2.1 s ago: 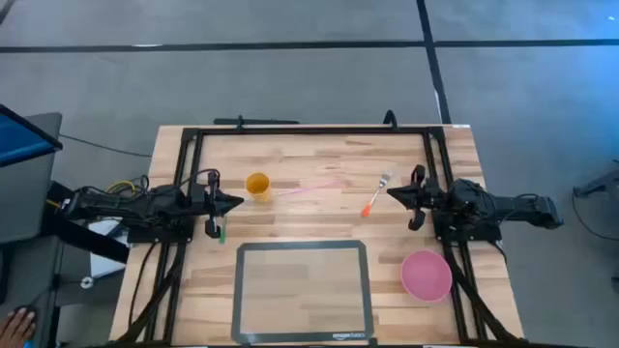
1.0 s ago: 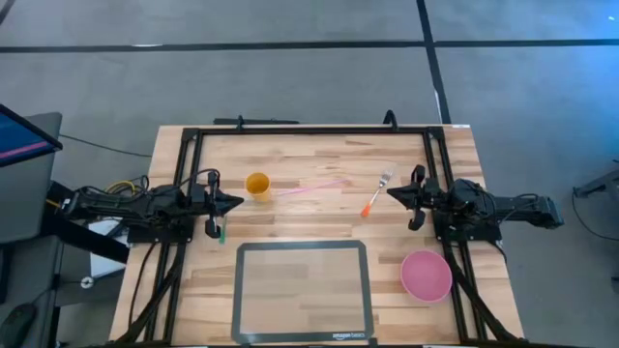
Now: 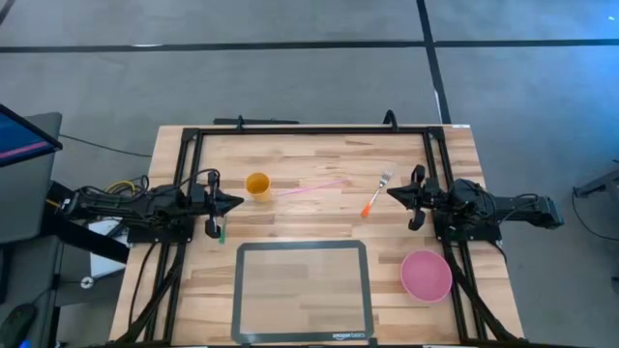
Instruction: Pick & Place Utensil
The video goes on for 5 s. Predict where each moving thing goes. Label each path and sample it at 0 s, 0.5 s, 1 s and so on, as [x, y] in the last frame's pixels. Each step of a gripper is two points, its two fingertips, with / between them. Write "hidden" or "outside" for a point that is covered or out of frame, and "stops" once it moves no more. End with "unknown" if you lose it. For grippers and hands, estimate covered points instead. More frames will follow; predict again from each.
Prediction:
robot's left gripper: [244, 200]/[244, 201] [244, 200]/[244, 201] [244, 200]/[244, 201] [244, 200]/[244, 201] [244, 200]/[244, 201] [244, 200]/[244, 201] [248, 204]/[248, 204] stops
robot's right gripper: [387, 190]/[387, 190] [387, 190]/[387, 190] [387, 190]/[387, 190] [387, 190]/[387, 190] [387, 190]/[387, 190] [387, 190]/[387, 190] [387, 190]/[387, 190] [387, 190]/[387, 190] [388, 189]/[388, 189] [393, 190]/[393, 187] [395, 200]/[394, 191]

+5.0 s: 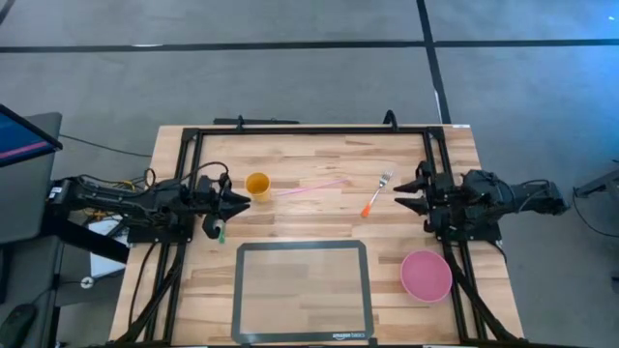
pink bowl: [427, 276] [427, 276] [427, 276] [427, 276] [422, 274] [413, 271] [405, 267] [374, 261] [334, 260] [314, 285] [308, 296]
robot's left gripper: [252, 201]/[251, 206] [273, 202]/[272, 207] stops
robot's right gripper: [395, 200]/[394, 191] [385, 223]/[384, 214] [393, 257]/[395, 249] [399, 282]/[404, 276] [400, 286]/[406, 280] [403, 283]/[405, 281] [401, 286]/[401, 286] [371, 284]/[371, 283] [347, 284]/[346, 283] [335, 304]/[335, 303] [332, 313]/[331, 312]

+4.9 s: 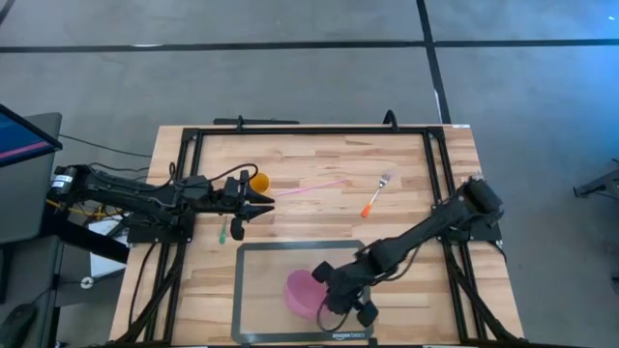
pink bowl: [309, 295] [306, 302] [300, 311] stops
robot's right gripper: [331, 312]/[331, 312] [328, 315]/[327, 315] [329, 315]/[325, 311] [329, 319]/[321, 311] [331, 314]/[326, 309] [339, 285]/[338, 284] [346, 248]/[346, 248] [360, 229]/[360, 228] [375, 207]/[375, 204] [378, 198]/[377, 189] [379, 196]/[376, 187]

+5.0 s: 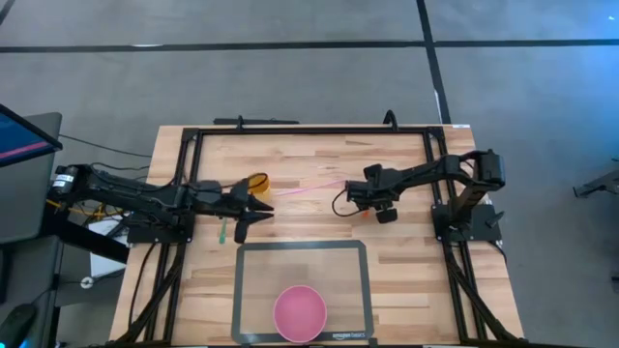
orange-handled fork: [377, 193] [376, 193] [372, 195] [355, 208] [334, 234] [316, 265] [306, 289] [299, 308] stops
robot's right gripper: [379, 196]/[376, 187] [376, 194]/[374, 188] [374, 198]/[374, 197] [359, 211]/[359, 211] [333, 234]/[333, 233] [315, 265]/[315, 264] [296, 291]/[296, 291] [294, 308]/[294, 308] stops

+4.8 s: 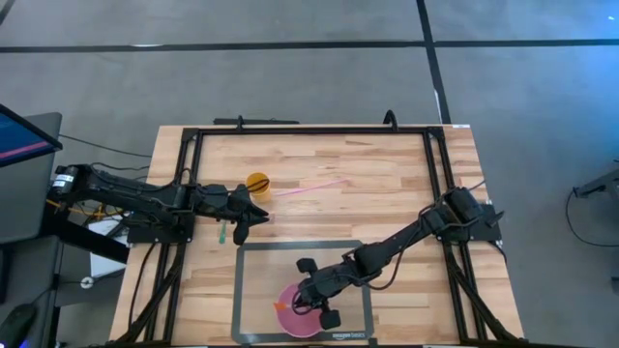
robot's left gripper: [268, 215]/[269, 220] [268, 215]/[269, 220] [268, 215]/[269, 220] [270, 217]/[270, 222] [272, 218]/[273, 222] [272, 218]/[273, 222] [276, 222]/[276, 226] [281, 217]/[281, 219] [281, 215]/[281, 215] [246, 220]/[246, 220] [224, 220]/[228, 222]
robot's right gripper: [297, 308]/[296, 307] [296, 307]/[296, 306] [295, 306]/[294, 305] [295, 309]/[294, 308] [296, 311]/[295, 307] [297, 310]/[295, 305] [320, 286]/[318, 281] [338, 247]/[336, 242] [346, 208]/[345, 204] [340, 193]/[339, 188] [338, 193]/[337, 189]

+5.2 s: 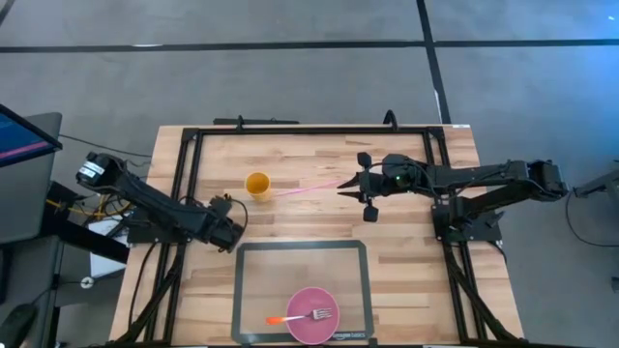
green-handled spoon: [224, 218] [221, 216] [230, 219] [252, 241] [275, 263] [296, 285] [299, 306] [298, 304] [293, 310] [297, 310] [300, 310]
robot's left gripper: [221, 215]/[227, 219] [220, 213]/[228, 216] [229, 216]/[229, 216] [248, 244]/[249, 244] [281, 266]/[281, 267] [300, 289]/[300, 290] [301, 308]/[301, 309] [300, 305]/[300, 306] [295, 310]/[296, 311] [301, 301]/[301, 303] [305, 298]/[306, 300]

